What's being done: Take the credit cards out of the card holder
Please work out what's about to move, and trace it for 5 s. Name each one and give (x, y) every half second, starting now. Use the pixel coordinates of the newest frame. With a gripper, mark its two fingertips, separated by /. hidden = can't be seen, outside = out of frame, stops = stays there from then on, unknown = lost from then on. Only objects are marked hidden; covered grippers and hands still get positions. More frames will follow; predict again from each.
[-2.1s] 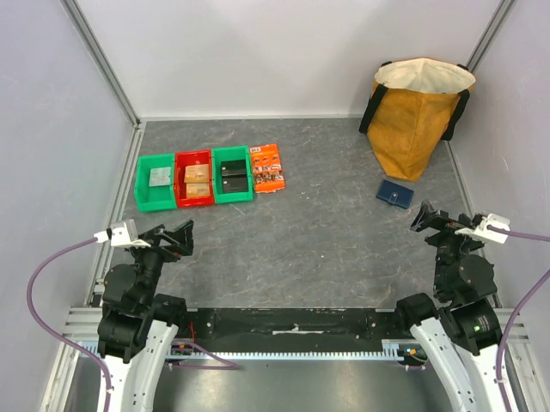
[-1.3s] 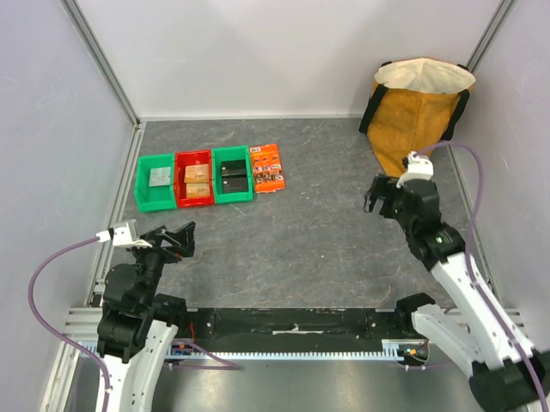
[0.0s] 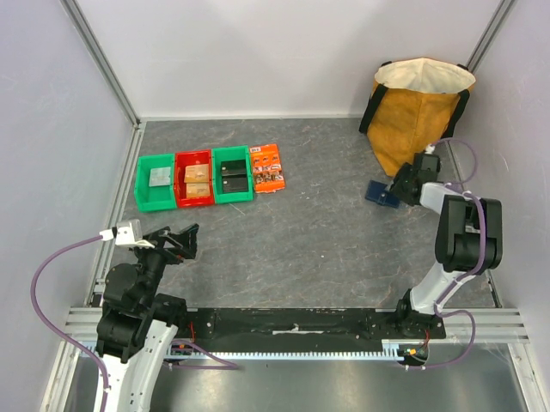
blue card holder: (383, 194) (321, 215) (300, 243) (300, 245) (297, 244) (289, 243) stops
robot's left gripper: (170, 226)/(195, 223) (175, 225)/(200, 225) (210, 221)/(229, 228) (243, 235)/(260, 236) (252, 242)/(271, 243) (256, 240)/(274, 238) (267, 249)/(281, 246) (275, 249)/(285, 246) (279, 248)/(282, 247) stops
robot's right gripper: (388, 190)/(399, 197) (322, 208)/(333, 206) (302, 230)/(315, 221) (317, 234)/(334, 234) (316, 247)/(319, 248) (295, 227)/(297, 227) (289, 235)/(306, 230) (288, 241)/(303, 235) (288, 240)/(299, 236) (293, 237)/(296, 236) (310, 229)/(310, 229)

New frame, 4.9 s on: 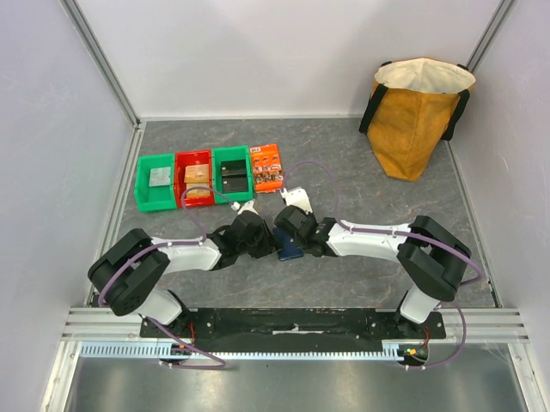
robot's left gripper: (278, 247)/(280, 247) (277, 248)/(279, 247) (276, 247)/(277, 246) (274, 246)/(276, 245) (263, 245)/(278, 244) (275, 241)/(300, 249) (264, 242)/(287, 250) (264, 234)/(285, 239) (257, 225)/(260, 225) (259, 239)/(259, 239) (265, 245)/(265, 245)
robot's right gripper: (306, 231)/(306, 231) (323, 235)/(326, 234) (296, 225)/(316, 221) (302, 233)/(309, 232) (308, 239)/(308, 239) (307, 241)/(307, 241) (306, 241)/(306, 241) (304, 244)/(304, 244) (303, 245)/(303, 245) (302, 239)/(305, 239) (296, 222)/(299, 222)

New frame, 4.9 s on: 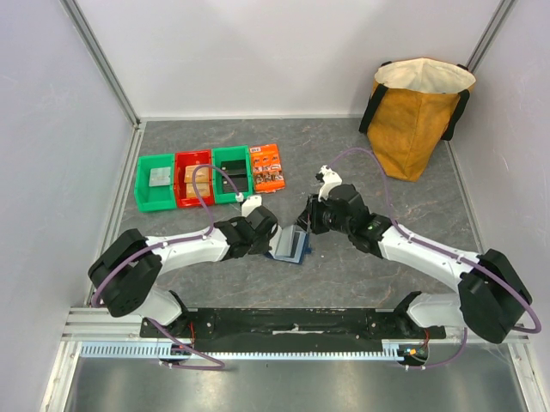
robot's left gripper: (264, 245)/(264, 245) (266, 246)/(266, 246) (266, 247)/(266, 247) (267, 249)/(267, 249) (259, 252)/(265, 250) (252, 240)/(266, 237) (274, 239)/(283, 238) (278, 245)/(284, 244) (278, 248)/(280, 247) (273, 251)/(275, 250) (268, 253)/(271, 252)
robot's right gripper: (296, 221)/(300, 220) (299, 233)/(299, 233) (297, 237)/(297, 237) (288, 242)/(290, 242) (278, 244)/(282, 243) (270, 241)/(277, 239) (271, 237)/(279, 235) (263, 234)/(271, 232) (264, 237)/(272, 235) (285, 231)/(292, 230) (301, 246)/(302, 245)

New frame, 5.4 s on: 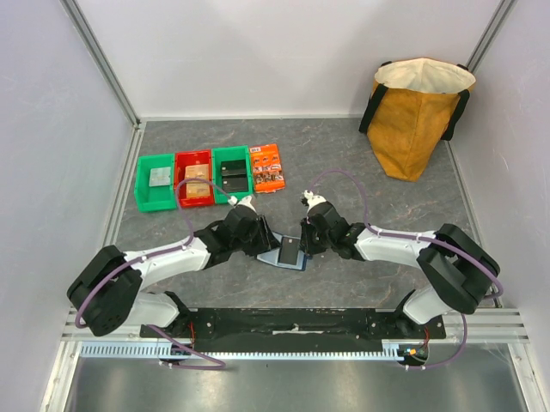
robot's left gripper: (272, 246)/(280, 244) (276, 246)/(284, 244) (278, 251)/(284, 249) (275, 252)/(281, 250) (274, 253)/(274, 253) stops
robot's right gripper: (300, 247)/(300, 247) (298, 247)/(298, 247) (296, 246)/(296, 246) (293, 246)/(293, 246) (291, 245)/(291, 245) (291, 245)/(291, 245) (294, 247)/(294, 247) (284, 250)/(284, 250) (286, 249)/(286, 249) stops

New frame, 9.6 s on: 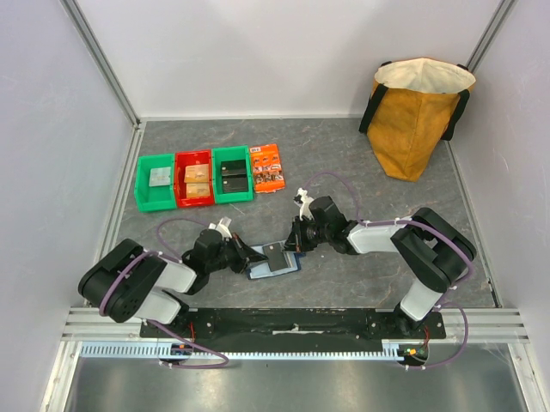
black credit card: (275, 257) (274, 258) (273, 258) (273, 258) (267, 259) (260, 257) (248, 245) (237, 204) (232, 160) (231, 160) hidden
robot's left gripper: (267, 258)/(267, 258) (264, 260)/(264, 260) (262, 261)/(265, 258) (266, 258)/(266, 257) (263, 258)/(263, 258) (253, 255)/(253, 255) (241, 245)/(241, 245) (231, 205)/(231, 205) (228, 161)/(228, 161) (228, 158)/(228, 158) (230, 164)/(231, 159)
robot's right gripper: (284, 249)/(284, 249) (284, 249)/(284, 249) (284, 249)/(284, 249) (284, 249)/(284, 249) (285, 249)/(285, 249) (286, 248)/(286, 248) (295, 248)/(300, 247) (299, 227)/(320, 222) (303, 226)/(324, 219) (310, 225)/(332, 218) (311, 225)/(334, 218)

